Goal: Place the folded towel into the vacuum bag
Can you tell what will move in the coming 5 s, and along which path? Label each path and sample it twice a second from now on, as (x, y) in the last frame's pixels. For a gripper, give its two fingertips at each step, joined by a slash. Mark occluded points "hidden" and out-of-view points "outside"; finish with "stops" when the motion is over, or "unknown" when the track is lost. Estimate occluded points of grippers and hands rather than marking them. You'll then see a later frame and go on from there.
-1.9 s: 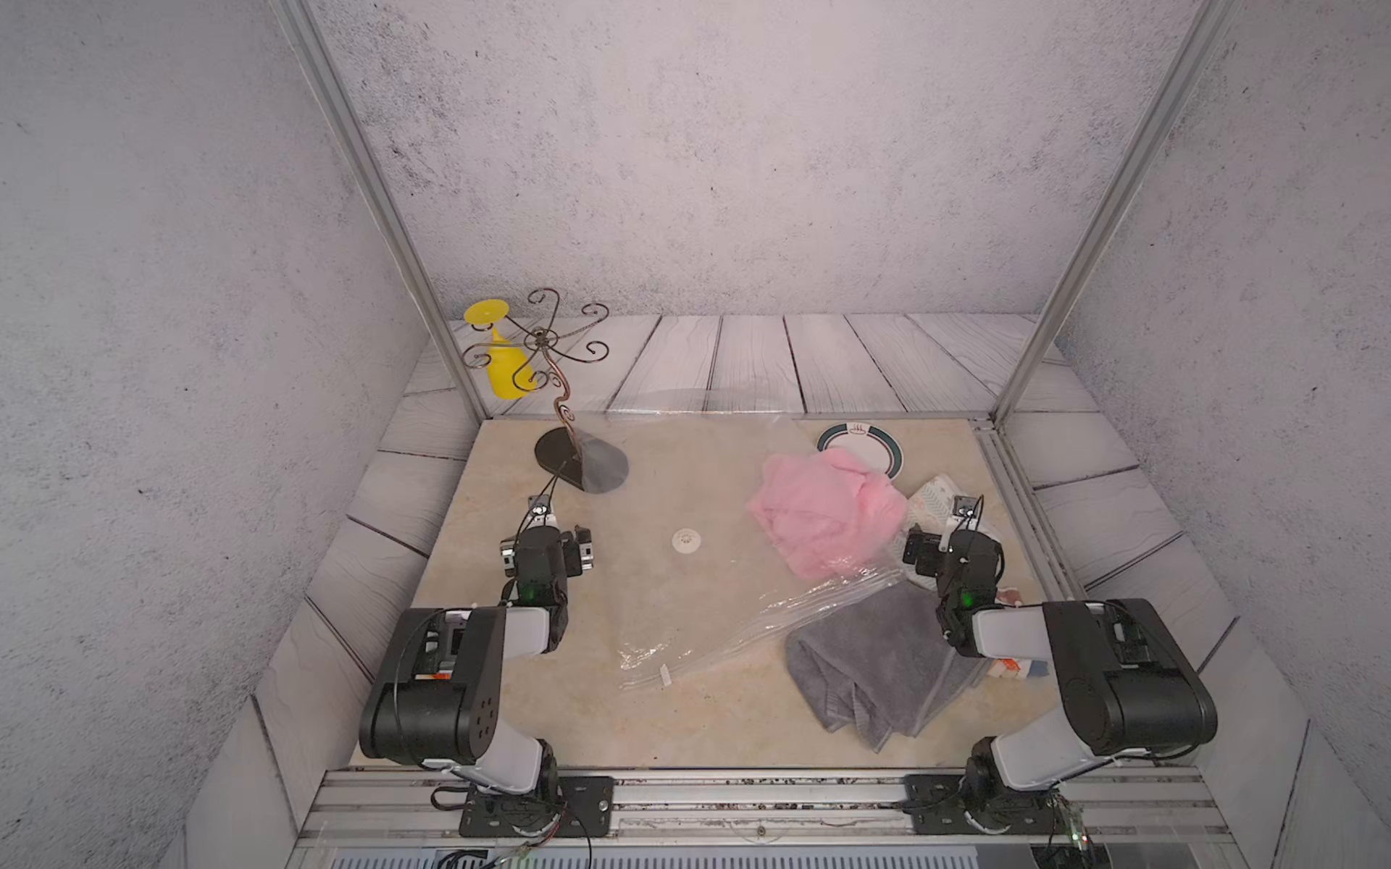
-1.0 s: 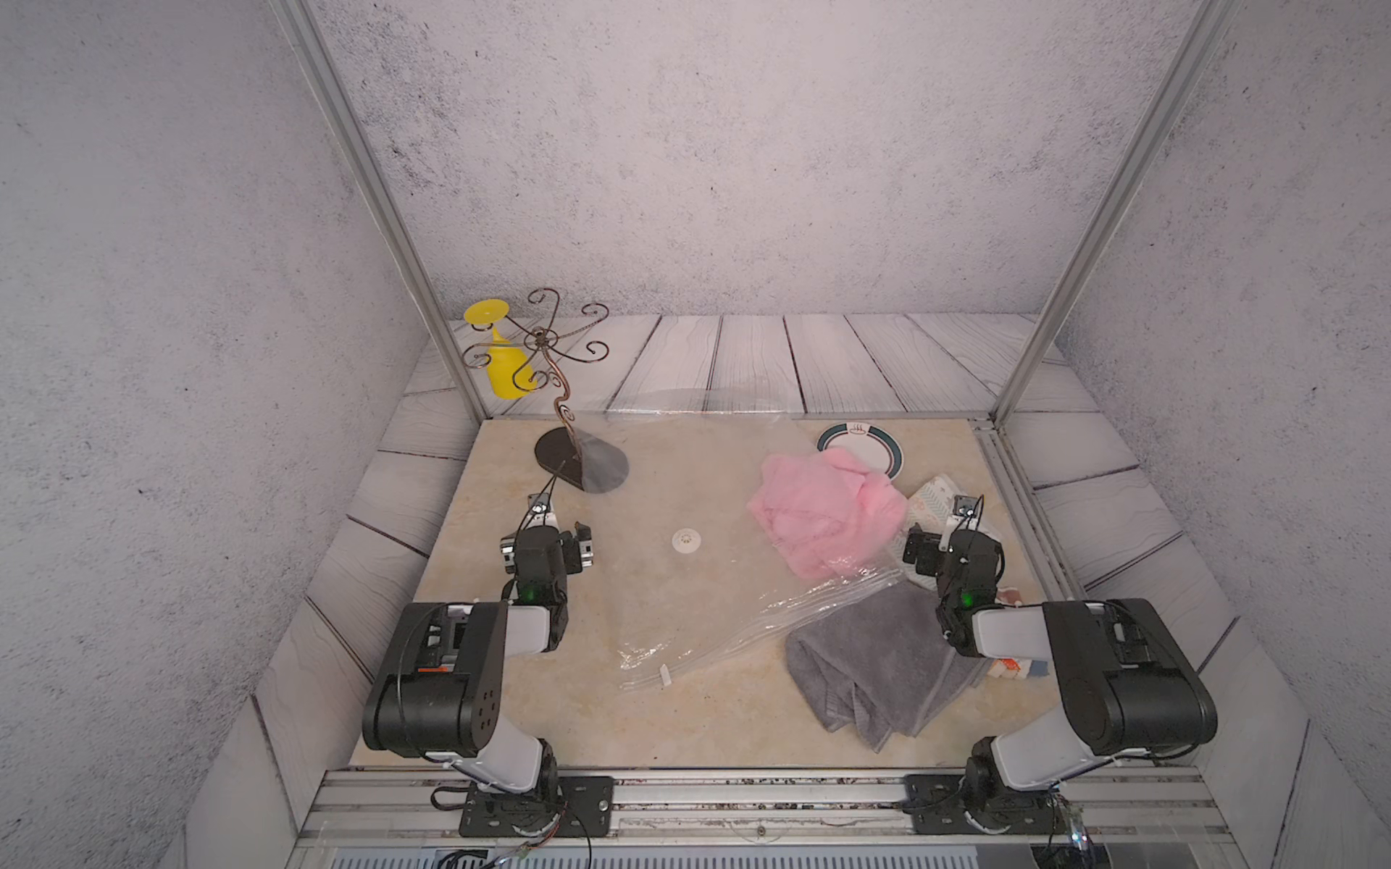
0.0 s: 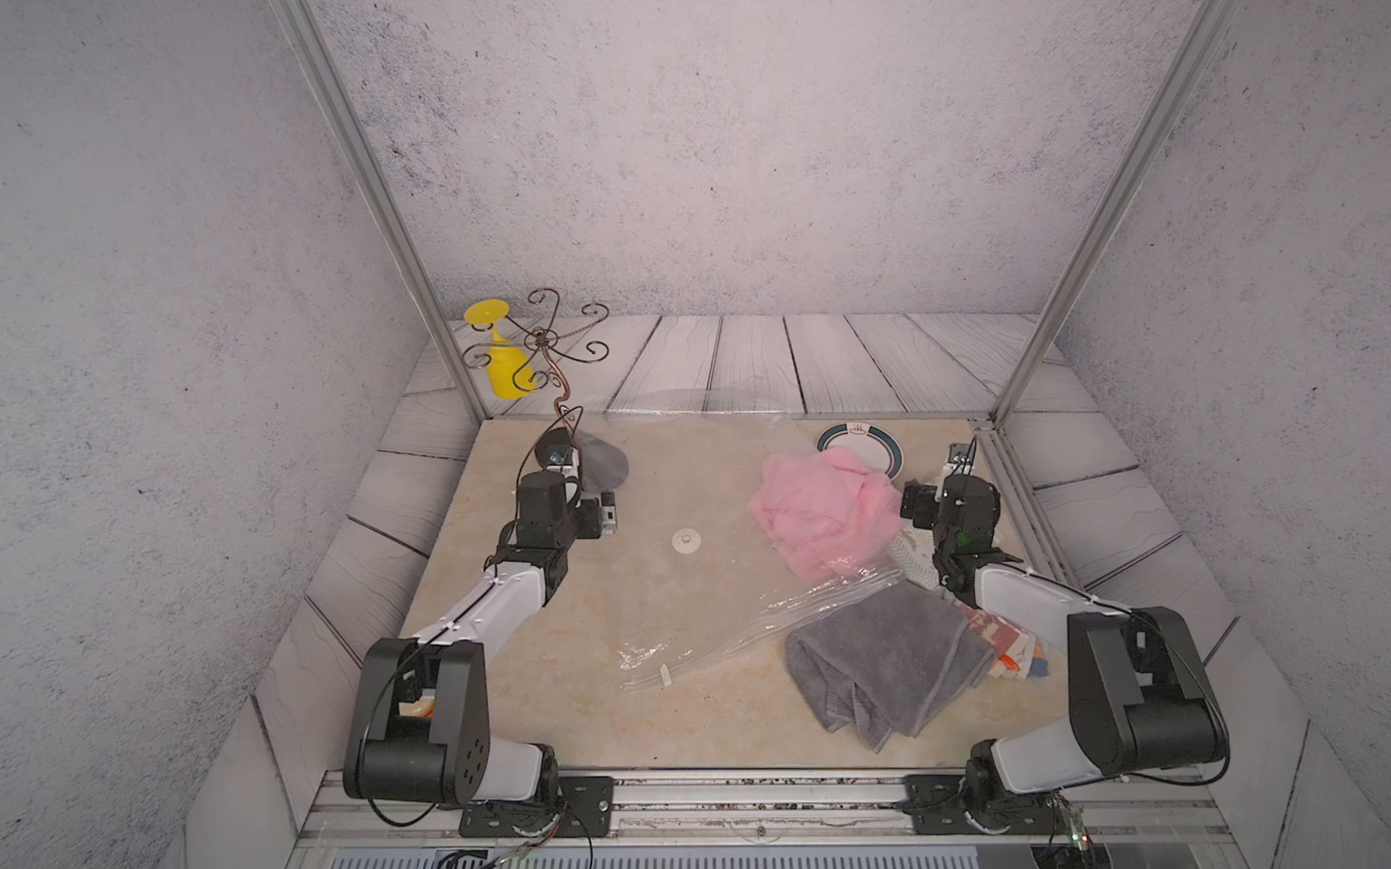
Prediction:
clear plastic vacuum bag: (728, 539) (728, 539) (728, 539) (728, 539) (728, 539) (729, 536) (730, 532) (718, 517) (705, 503) stops
robot's left gripper: (559, 497)/(612, 496) (738, 568)/(772, 616) (739, 595)/(756, 629) (746, 579)/(760, 600) (752, 590)/(771, 623) (757, 585)/(776, 618) (749, 578)/(750, 579) (711, 506)/(712, 507) (693, 504)/(694, 504) stops
robot's right gripper: (916, 483)/(973, 490) (914, 469)/(968, 490) (907, 478)/(960, 499) (896, 473)/(947, 493) (896, 473)/(947, 493) (898, 474)/(949, 495) (894, 474)/(945, 494) (875, 484)/(917, 510) (845, 492)/(866, 507) (832, 482)/(848, 495) (831, 483)/(831, 484)

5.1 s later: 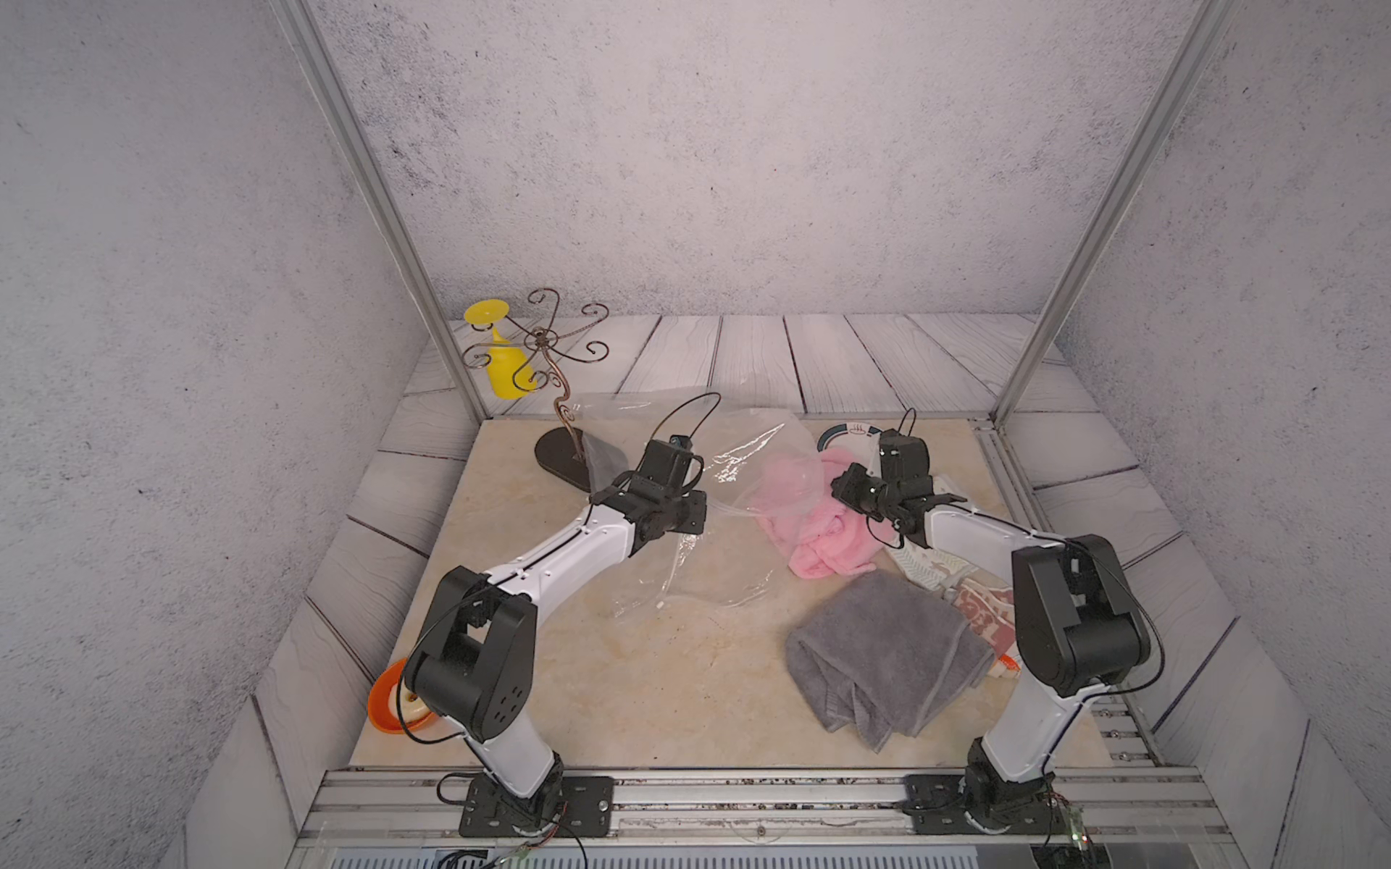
clear plastic vacuum bag: (702, 500) (702, 500) (702, 500) (702, 499) (709, 495) (720, 491) (728, 481) (734, 478) (729, 490) (741, 485) (758, 481)
small pink towel: (815, 500) (819, 502) (817, 502) (816, 501) (827, 485) (822, 463) (759, 517) (787, 523) (793, 517) (797, 521) (805, 519)
robot's left gripper: (690, 507)/(691, 507) (690, 512)/(691, 512) (693, 512)/(694, 513) (694, 514)/(695, 514) (705, 505)/(706, 505) (719, 514)/(720, 514) (730, 490)/(731, 490) (725, 482)/(726, 482) (746, 515)/(747, 515) (742, 489)/(743, 489) (751, 483)/(752, 483)
robot's right gripper: (833, 482)/(834, 483) (853, 475)/(854, 476) (841, 495)/(861, 506) (838, 501)/(849, 507) (851, 470)/(852, 470) (838, 416)/(839, 416) (784, 514)/(785, 514) (823, 506)/(824, 506) (804, 485)/(810, 488) (799, 484)/(827, 495) (817, 480)/(856, 489)

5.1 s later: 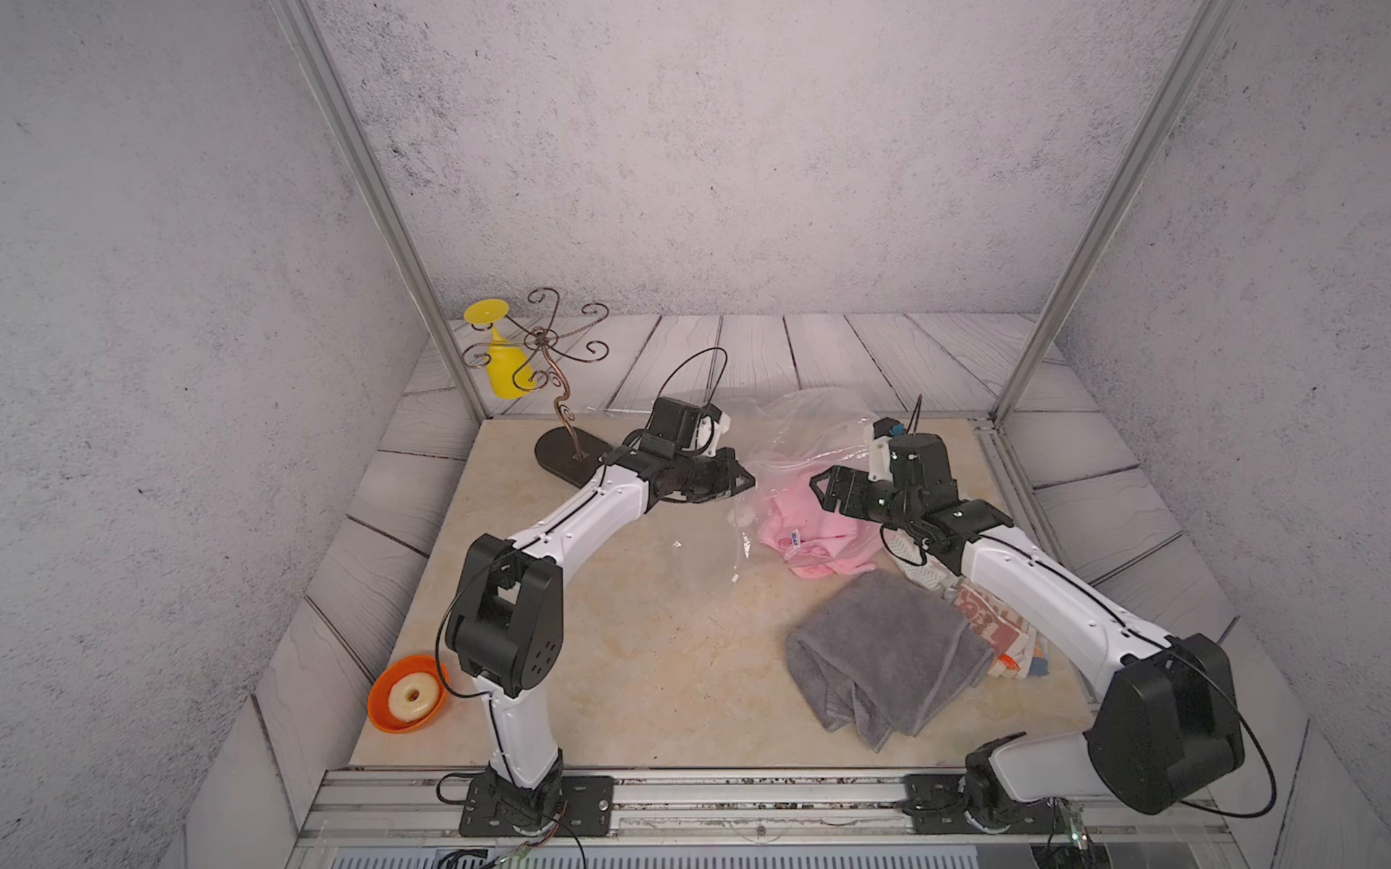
clear plastic vacuum bag: (761, 480) (769, 488) (780, 494) (787, 492) (787, 484) (785, 482) (778, 476) (761, 445) (769, 435) (744, 449) (735, 469)
small pink towel: (806, 519) (799, 529) (801, 538) (800, 538) (795, 528) (789, 528) (769, 524) (765, 480) (736, 484) (703, 494) (700, 513)
robot's left gripper: (752, 482)/(753, 482) (757, 483)/(758, 483) (761, 499)/(762, 499) (760, 497)/(761, 497) (749, 474)/(750, 473) (746, 482)/(747, 482) (748, 477)/(749, 477) (716, 447)/(717, 447) (719, 421)/(720, 420) (711, 449)/(712, 448) (706, 464)/(707, 463)
robot's right gripper: (813, 482)/(852, 491) (779, 492)/(815, 502) (811, 504)/(862, 514) (825, 522)/(868, 529) (827, 505)/(867, 513) (872, 514)/(916, 531) (859, 511)/(860, 512) (838, 431)/(839, 431) (849, 433)/(849, 434) (849, 456)/(882, 475) (885, 485)/(919, 522)

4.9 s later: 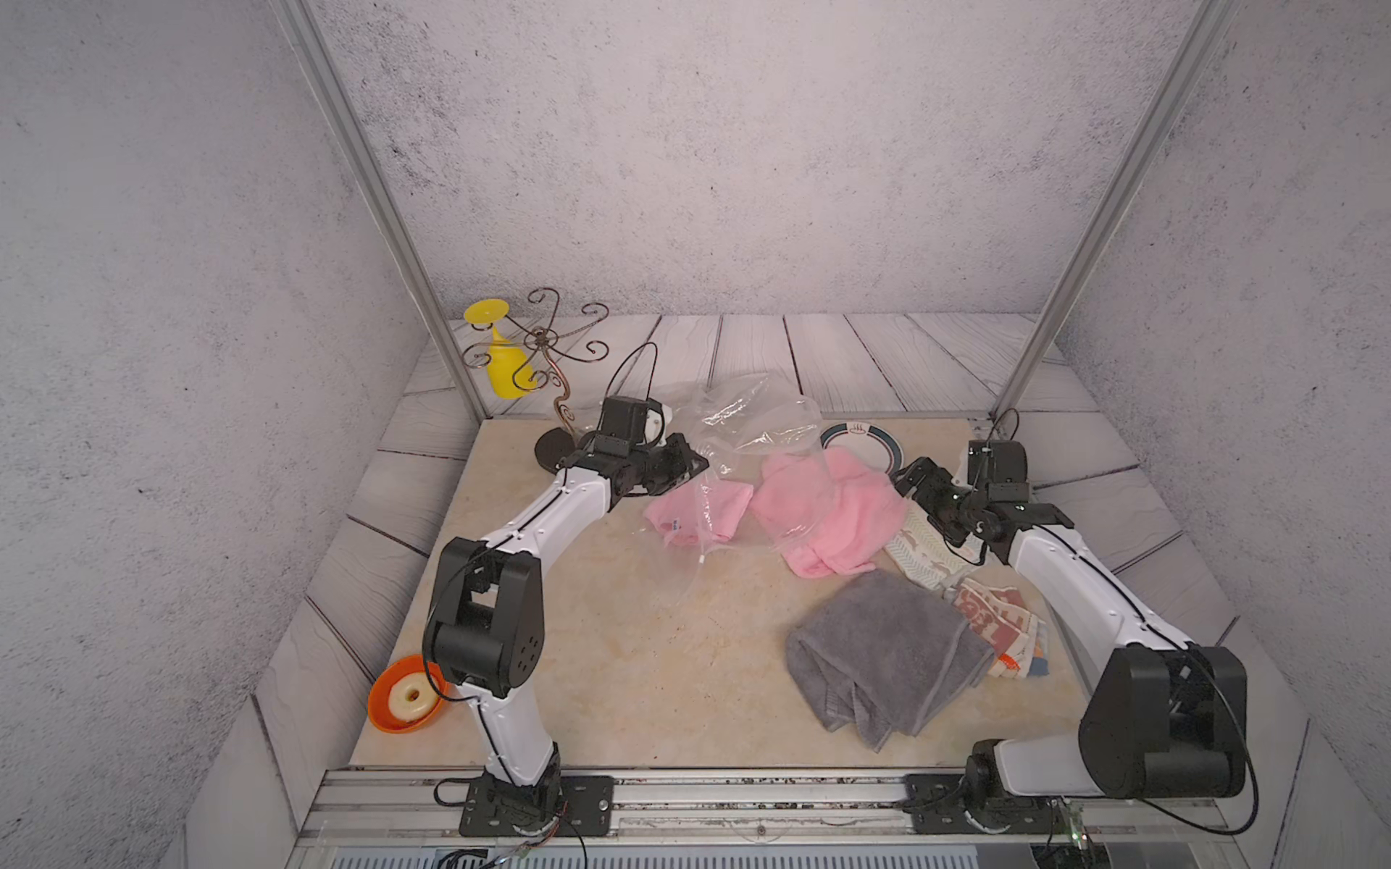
large pink towel: (828, 515) (825, 515) (817, 512) (813, 511) (833, 460) (785, 420) (728, 517) (780, 530) (798, 532) (796, 498) (802, 500)
robot's left gripper: (706, 464)/(707, 463) (707, 464)/(708, 463) (710, 470)/(710, 469) (709, 470)/(710, 470) (705, 476)/(706, 475) (710, 484)/(711, 484) (720, 471)/(721, 470) (731, 462)/(732, 462) (739, 474)/(740, 474) (767, 492)/(768, 492) (782, 486)/(783, 486)
robot's right gripper: (892, 478)/(928, 514) (859, 499)/(890, 536) (825, 503)/(863, 533) (836, 519)/(838, 520) (838, 453)/(840, 454) (825, 396)/(826, 395) (758, 524)/(759, 524) (806, 532)/(808, 533) (822, 532)/(824, 533) (797, 460)/(797, 461) (809, 472)/(809, 474)

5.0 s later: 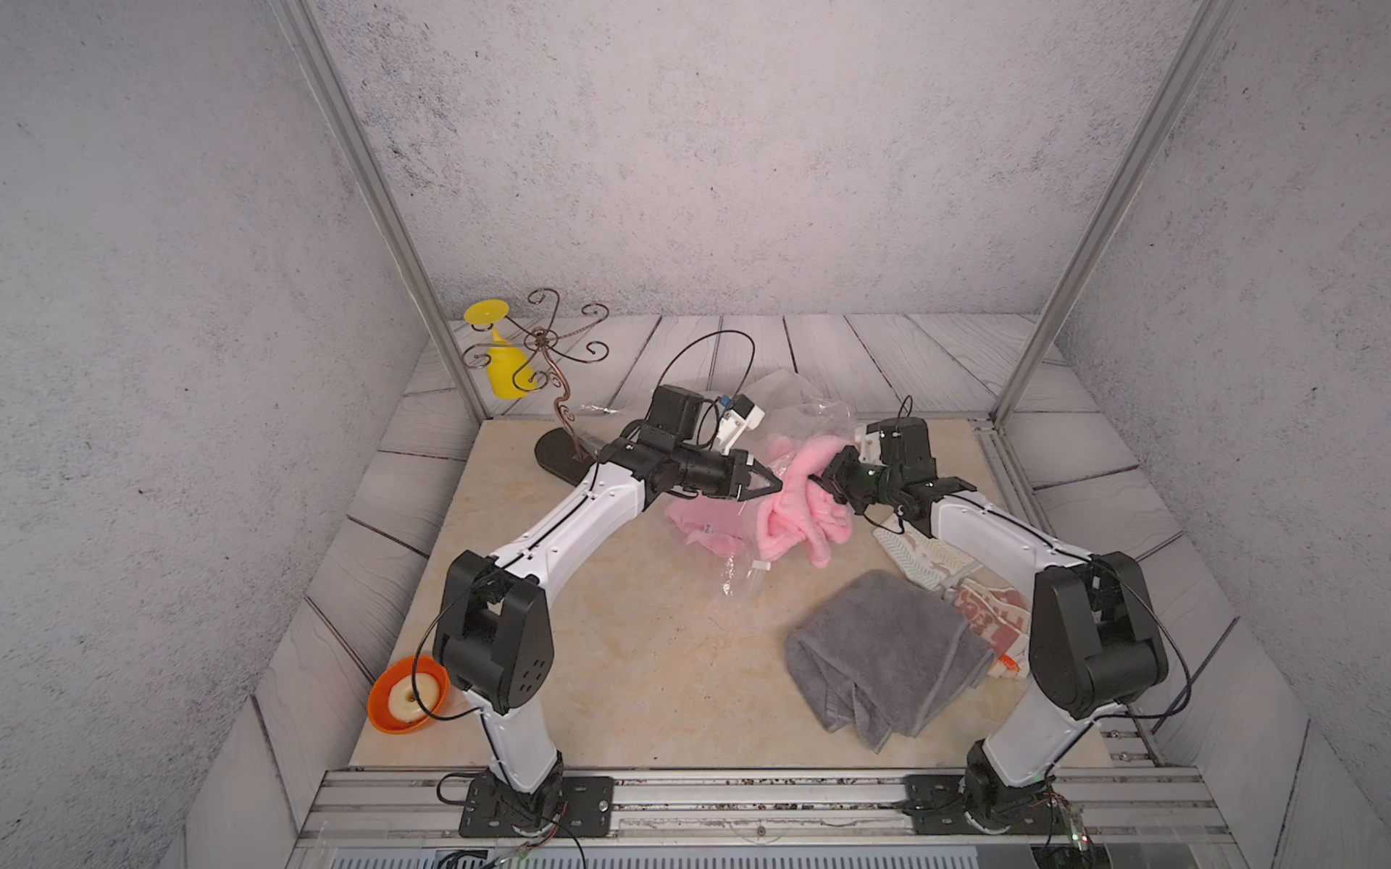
clear plastic vacuum bag: (759, 478) (765, 478) (763, 469) (762, 471) (752, 477) (752, 482) (750, 481) (741, 476) (735, 469) (735, 467) (755, 441)
small pink towel: (719, 521) (728, 528) (733, 515) (723, 518) (705, 516) (702, 519) (701, 518) (693, 511) (685, 506) (682, 506) (706, 493)
large pink towel: (802, 500) (817, 508) (798, 458) (784, 500) (762, 513) (761, 513) (762, 513) (756, 506) (748, 498) (745, 498) (754, 464)
robot's left gripper: (782, 486)/(783, 486) (790, 490)/(791, 490) (789, 499)/(790, 499) (782, 469)/(783, 469) (767, 480)/(767, 480) (755, 486)/(756, 486) (756, 483)/(757, 483) (748, 473)/(749, 472) (726, 454)/(727, 453) stops
robot's right gripper: (809, 472)/(809, 474) (822, 483)/(825, 486) (791, 432)/(792, 435) (798, 474)/(803, 479) (778, 470)/(810, 483) (849, 486)/(887, 503) (834, 507)/(866, 522) (830, 500)/(859, 512) (829, 506)/(853, 516) (826, 497)/(827, 497) (822, 419)/(822, 419)

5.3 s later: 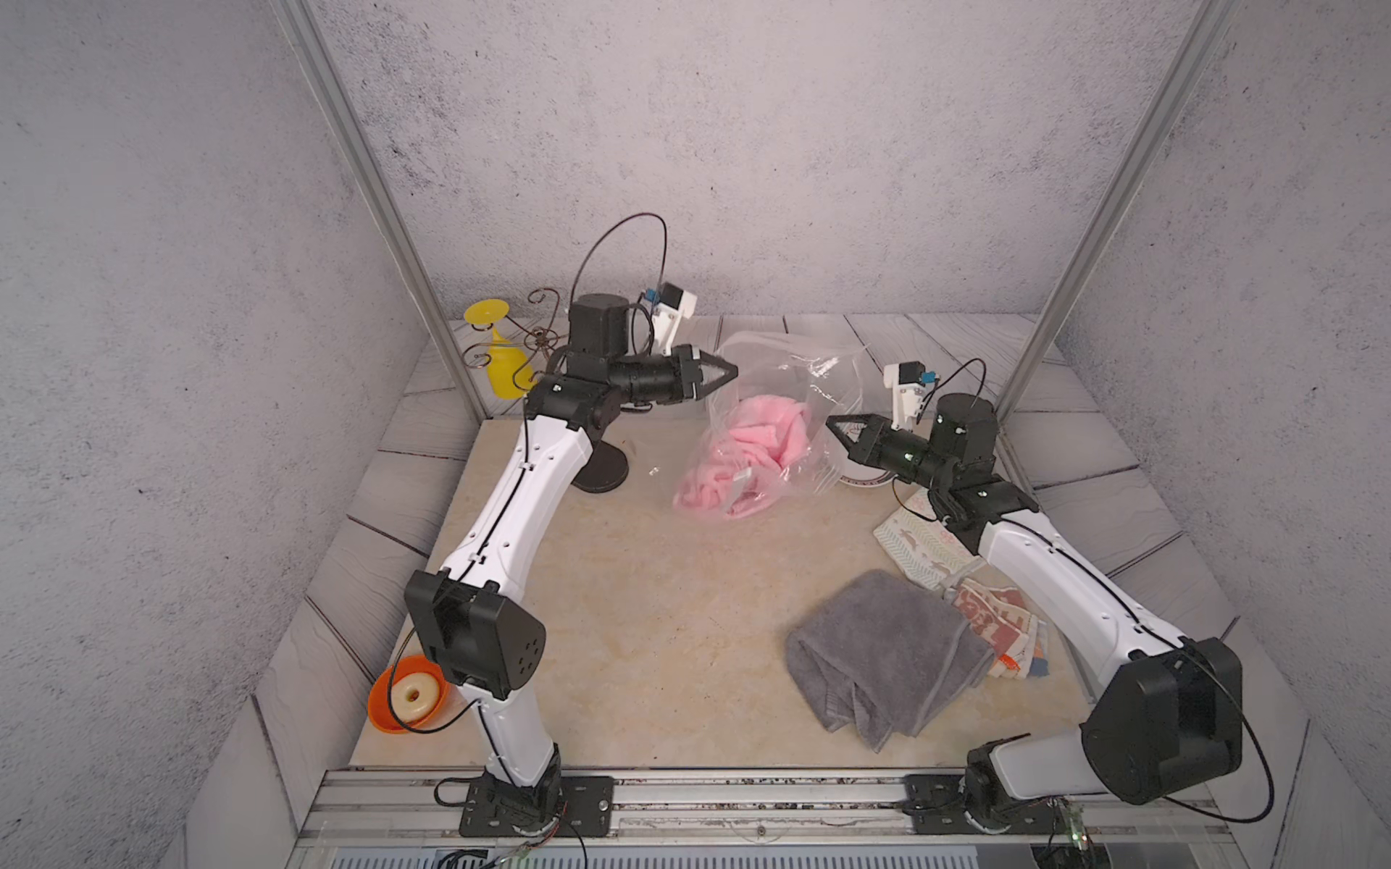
clear plastic vacuum bag: (767, 426) (762, 469) (760, 483) (759, 489) (759, 491) (748, 493) (741, 494) stops
small pink towel: (719, 484) (716, 512) (711, 516) (706, 515) (706, 515) (700, 516) (694, 518) stops
large pink towel: (759, 443) (746, 469) (739, 475) (734, 476) (733, 478) (726, 476) (720, 476) stops
gray towel: (887, 654) (887, 654) (887, 654) (880, 651) (848, 637) (848, 637) (842, 627) (834, 612) (829, 597) (827, 581) (826, 571)
robot's left gripper: (736, 371)/(737, 371) (742, 454)/(743, 454) (738, 479)/(739, 479) (738, 483)/(739, 482) (733, 485)/(734, 484) (717, 478)/(718, 478) (715, 484)/(716, 484) stops
robot's right gripper: (828, 421)/(828, 421) (847, 447)/(848, 447) (923, 484)/(962, 517) (875, 585)/(918, 610) (824, 531)/(855, 553) (844, 583)/(889, 593) (808, 566)/(852, 567) (836, 562)/(890, 567) (824, 601)/(874, 618) (844, 593)/(846, 594) (866, 522)/(870, 523)

